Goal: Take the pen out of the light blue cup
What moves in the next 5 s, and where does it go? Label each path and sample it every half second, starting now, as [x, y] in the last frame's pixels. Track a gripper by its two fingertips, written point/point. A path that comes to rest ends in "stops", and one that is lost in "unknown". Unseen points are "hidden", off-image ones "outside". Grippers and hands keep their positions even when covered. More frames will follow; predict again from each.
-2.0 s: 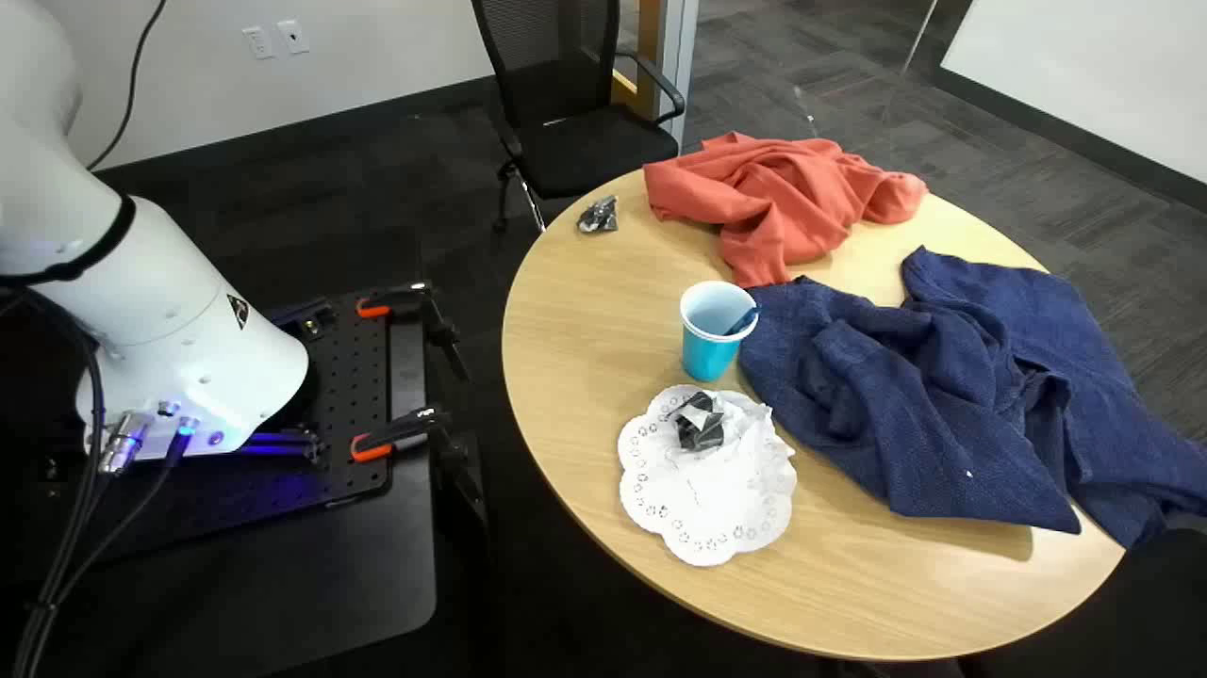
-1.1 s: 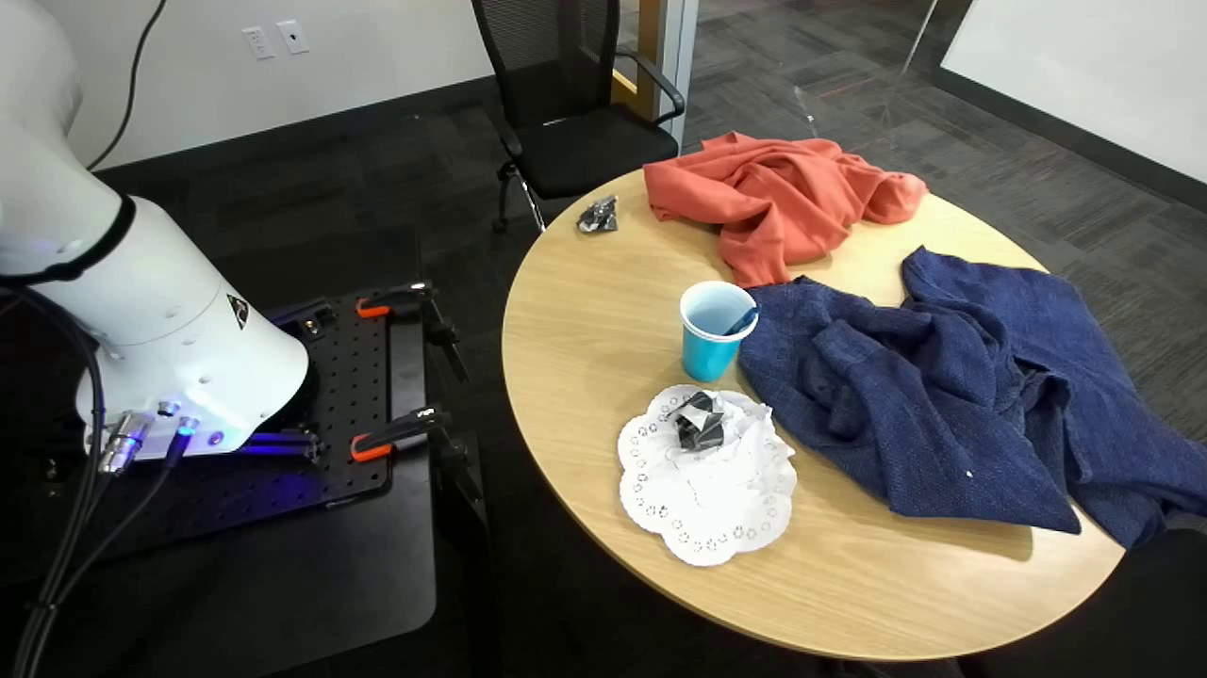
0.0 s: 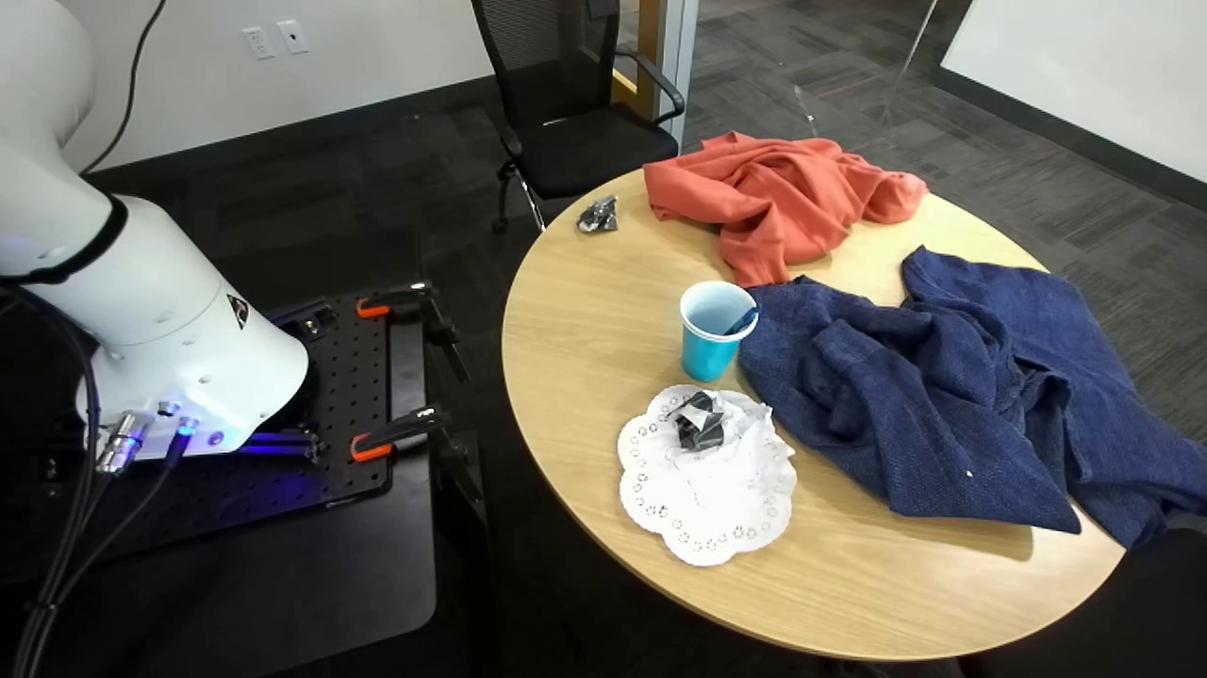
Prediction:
gripper: [611, 17]/[597, 0] [640, 115]/[639, 86] [638, 134]/[640, 103] [651, 153]/[650, 118] [669, 199]/[670, 158] [690, 246]/[693, 199] [701, 278]/[707, 230] [706, 298]/[712, 249] [709, 300]/[714, 252] [711, 304]/[716, 258] [709, 308]/[711, 282]

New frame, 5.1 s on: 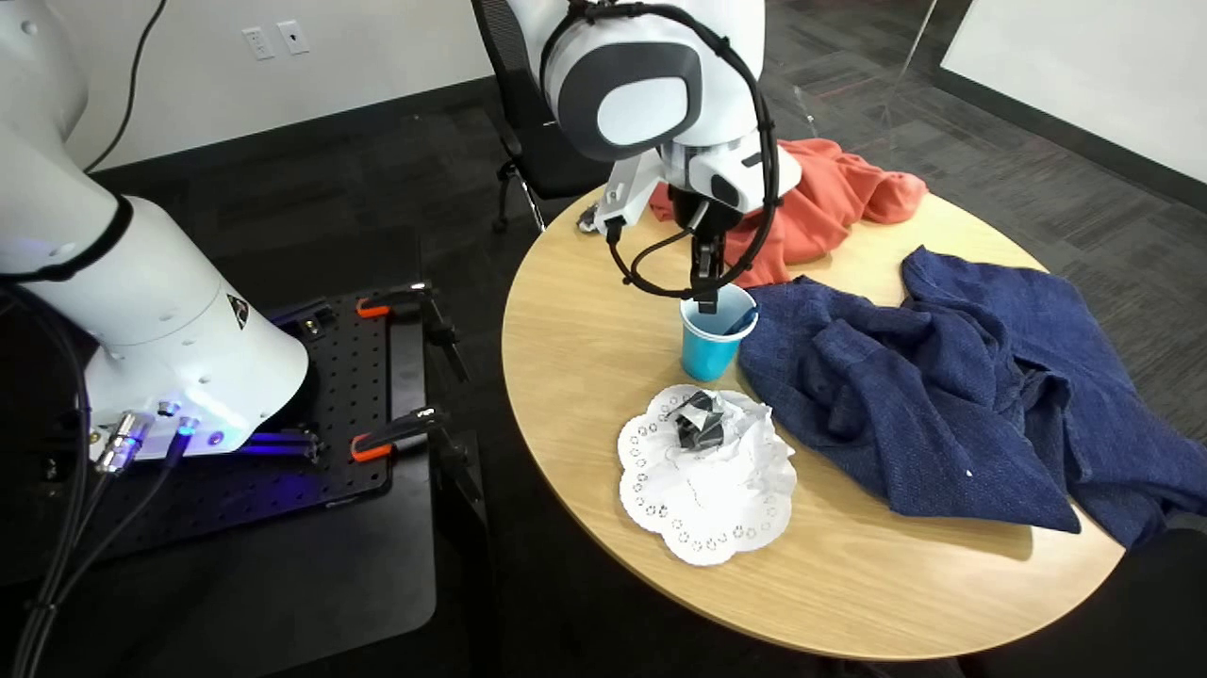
blue pen: [728, 333] [728, 333] [728, 333] [731, 333] [736, 333] [742, 319] [743, 276] [714, 246] [685, 215] [661, 192] [659, 202]
gripper: [709, 310]/[712, 285] [724, 323]/[725, 303] [735, 329]/[735, 313] [739, 333]/[739, 320] [744, 331]/[744, 323] [747, 317]/[747, 309] [754, 276]/[754, 267] [749, 227]/[747, 218] [705, 197]/[702, 190] [661, 183]/[658, 176] [668, 192]/[665, 186]

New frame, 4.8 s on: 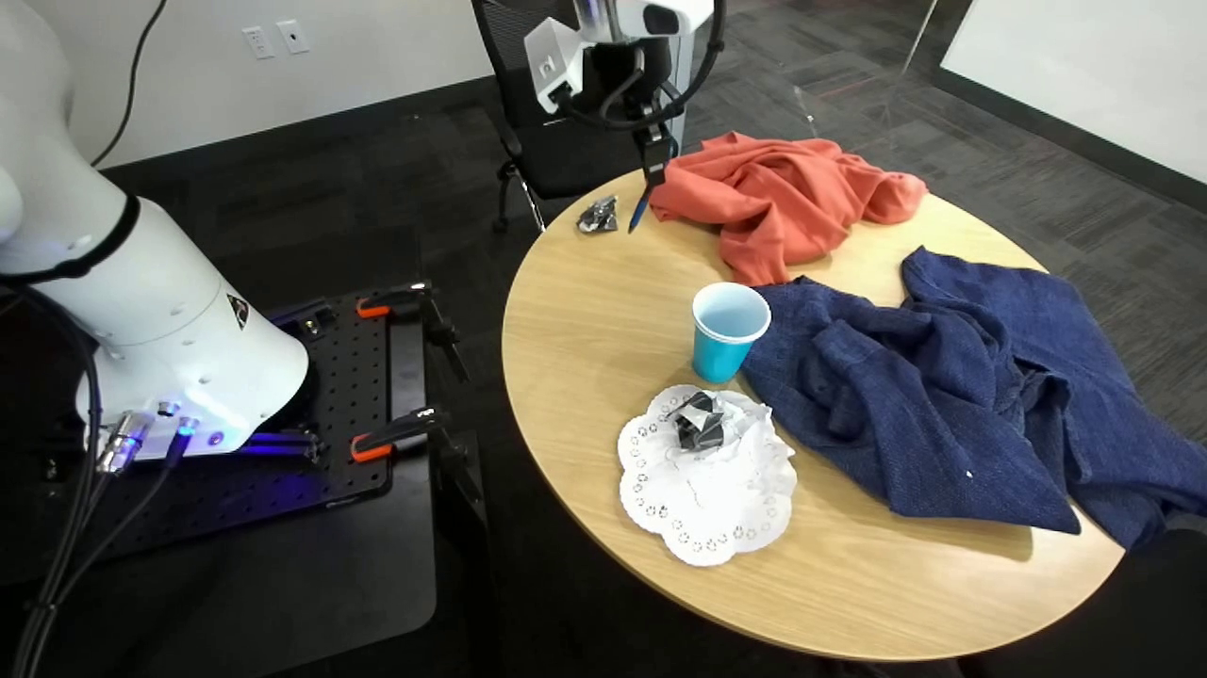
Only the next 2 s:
blue pen: [653, 188] [668, 224] [664, 237] [659, 248] [654, 258]
gripper: [657, 181]/[654, 174] [679, 216]/[676, 210] [674, 241]/[670, 237] [663, 248]/[660, 244] [663, 253]/[656, 245]

